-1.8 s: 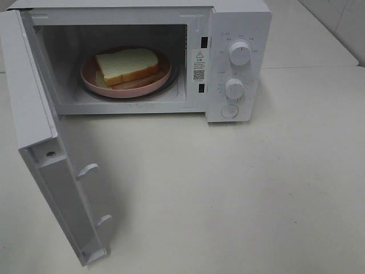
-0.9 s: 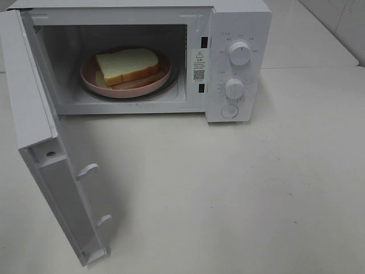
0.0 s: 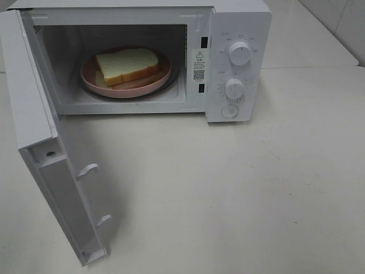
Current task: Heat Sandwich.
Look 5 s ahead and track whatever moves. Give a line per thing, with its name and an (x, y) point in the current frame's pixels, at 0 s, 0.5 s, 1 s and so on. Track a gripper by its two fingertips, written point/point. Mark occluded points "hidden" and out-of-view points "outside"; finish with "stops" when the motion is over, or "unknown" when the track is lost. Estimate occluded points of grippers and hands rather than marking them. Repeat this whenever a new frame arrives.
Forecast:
white microwave door: (47, 128) (47, 128) (47, 128) (47, 128) (47, 128) (47, 128) (47, 128) (71, 120) (101, 94) (115, 73) (116, 68)
left gripper: outside outside outside outside outside outside outside (38, 106)/(40, 110) (88, 80)/(91, 83) (132, 56)/(136, 58) (166, 55)/(170, 57)

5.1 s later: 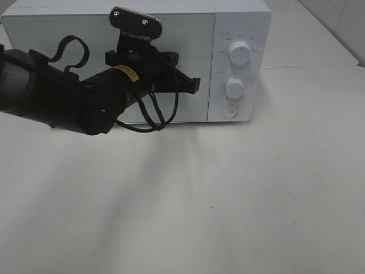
left gripper: (173, 56)/(177, 58) (157, 68)/(161, 70) (171, 132)/(174, 135) (103, 159)/(108, 162) outside outside outside outside outside outside outside

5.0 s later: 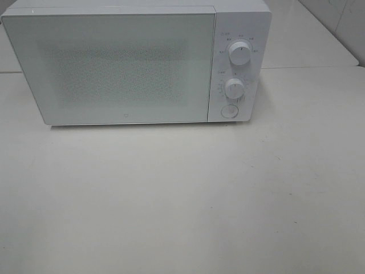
right gripper: outside outside outside outside outside outside (332, 68)/(335, 64) (294, 84)/(298, 81) (253, 94)/(257, 91) (226, 93)/(232, 92) (214, 93)/(244, 93)

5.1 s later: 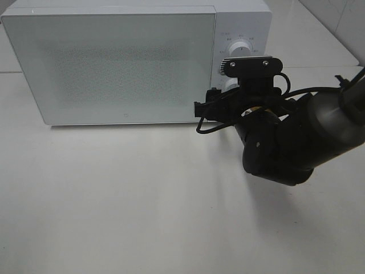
right gripper: (213, 94)/(248, 93) (215, 90)/(251, 90) (215, 88)/(250, 88) (222, 88)/(245, 88) (224, 88)/(244, 89) (225, 85)/(243, 92) (230, 80)/(239, 97) (234, 79)/(235, 99) (236, 79)/(233, 98) (237, 79)/(232, 98) (237, 76)/(230, 101)

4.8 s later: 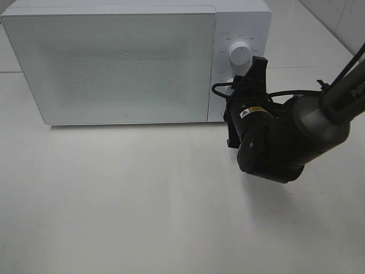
right gripper: (238, 79)/(231, 98) (236, 71)/(228, 105) (227, 67)/(226, 108) (216, 83)/(223, 111) (213, 111)/(222, 121) (232, 150)/(238, 152) (270, 169)/(274, 172) (319, 165)/(325, 175) outside outside outside

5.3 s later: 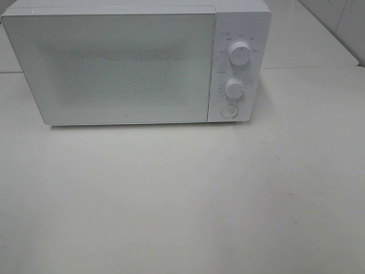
right gripper: outside outside outside outside outside outside (363, 73)/(364, 68) (344, 78)/(347, 73) (305, 94)/(309, 90) (261, 115)/(266, 112) (227, 130)/(232, 128)

